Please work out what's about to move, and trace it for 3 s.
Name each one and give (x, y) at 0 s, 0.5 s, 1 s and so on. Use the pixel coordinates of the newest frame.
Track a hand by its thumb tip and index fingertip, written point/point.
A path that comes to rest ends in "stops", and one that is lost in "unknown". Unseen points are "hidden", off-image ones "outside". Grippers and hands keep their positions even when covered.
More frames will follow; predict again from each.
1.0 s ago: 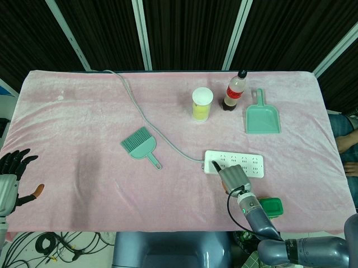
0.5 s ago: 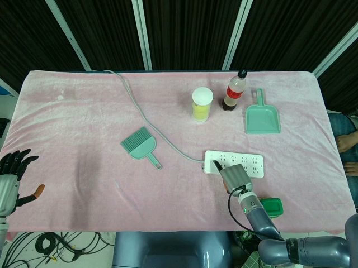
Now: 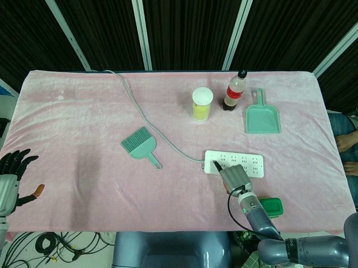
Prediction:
right robot hand: (224, 181)/(214, 161) (225, 181)/(214, 160) (225, 181)/(214, 161) (225, 180)/(213, 160) (228, 176)/(218, 152) (259, 177)/(255, 143) (297, 192)/(303, 155)

